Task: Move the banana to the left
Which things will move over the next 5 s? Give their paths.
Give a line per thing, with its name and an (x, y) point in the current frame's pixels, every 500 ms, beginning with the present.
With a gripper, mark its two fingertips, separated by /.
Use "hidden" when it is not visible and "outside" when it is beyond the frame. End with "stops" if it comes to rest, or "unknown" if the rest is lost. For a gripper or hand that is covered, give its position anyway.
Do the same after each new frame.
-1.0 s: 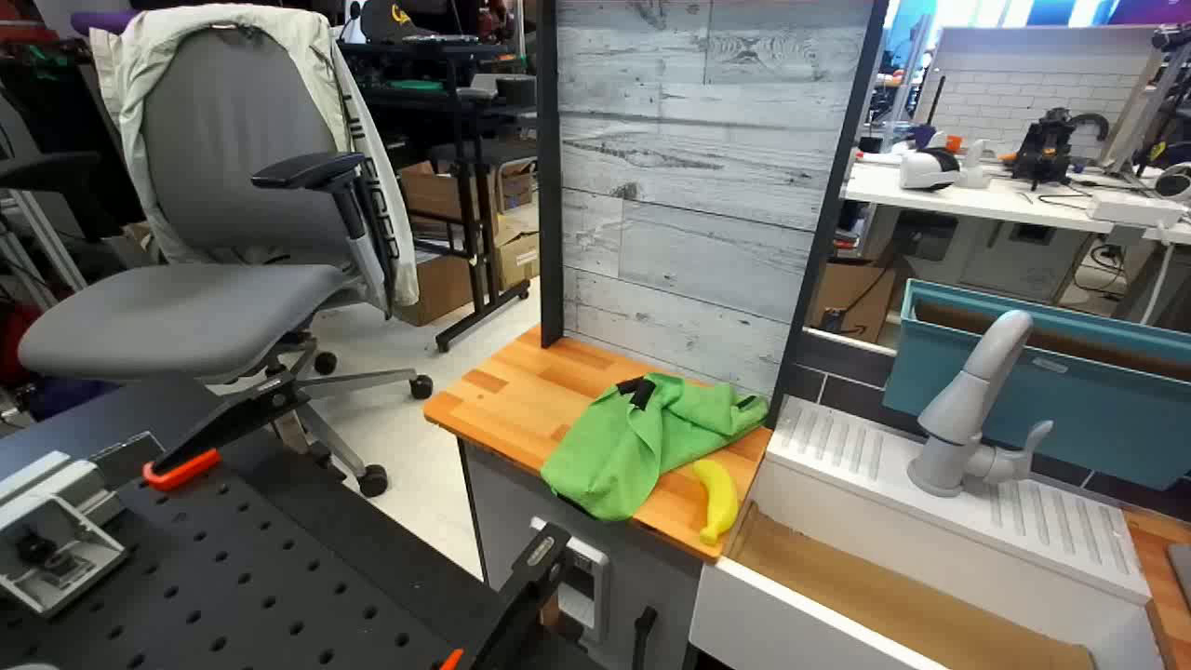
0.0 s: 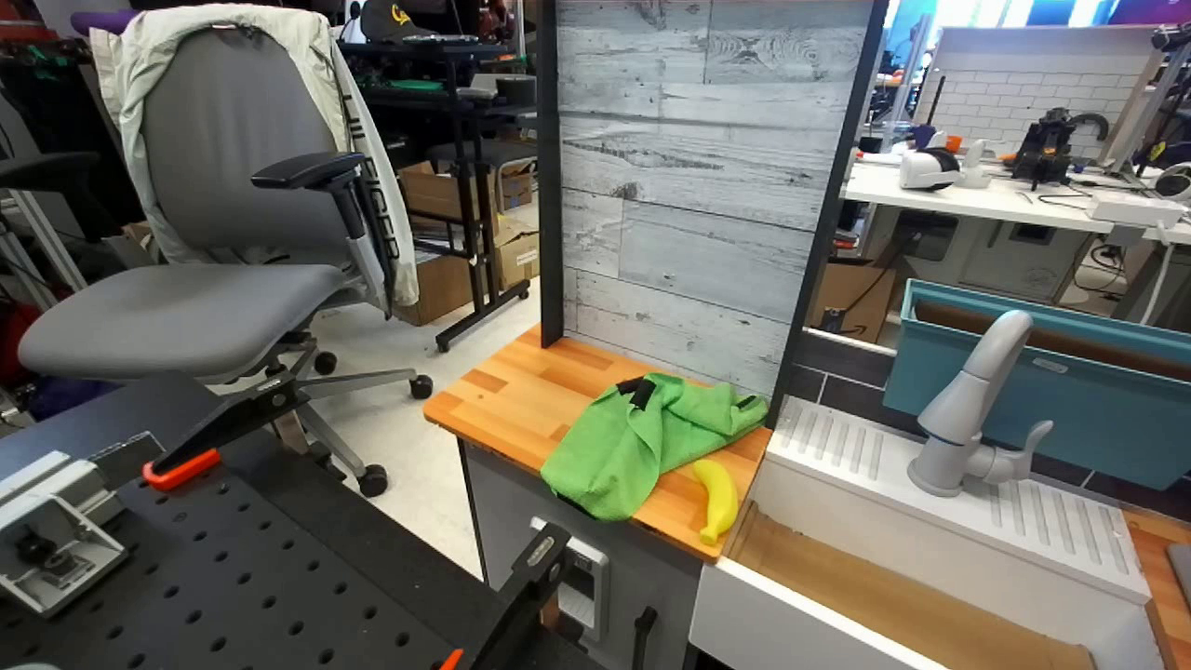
gripper: outside outside outside outside outside (710, 129)/(584, 131) (738, 275)/(627, 254) (779, 377)/(681, 349) (790, 440)/(701, 412) (794, 487)/(705, 466) (778, 490)/(697, 476)

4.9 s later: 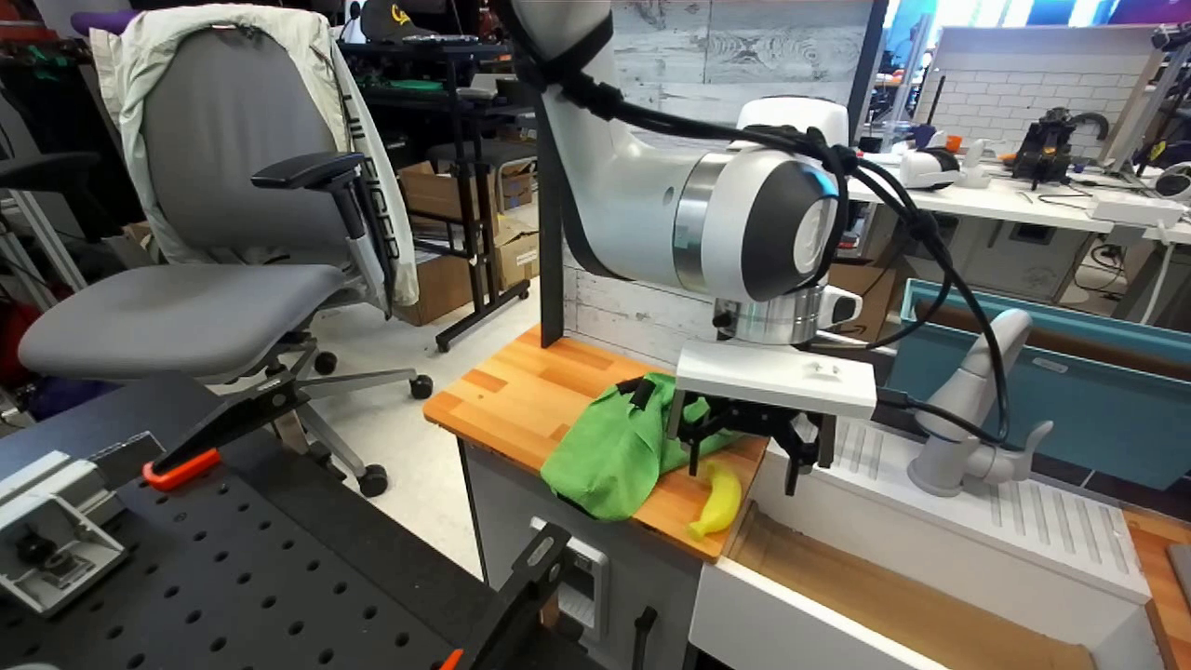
yellow toy banana: (720, 499) (718, 502) (715, 479) (680, 400) (600, 360) (538, 360) (510, 372) (520, 386) stops
gripper: (785, 489)/(697, 472) (758, 498)/(712, 490) (747, 485)/(721, 481) (718, 396)/(693, 392) (632, 354)/(609, 350) (560, 353)/(539, 349) (537, 372)/(517, 368) (549, 389)/(531, 386) (569, 387)/(529, 380) (581, 379)/(522, 369) (590, 344)/(527, 336)

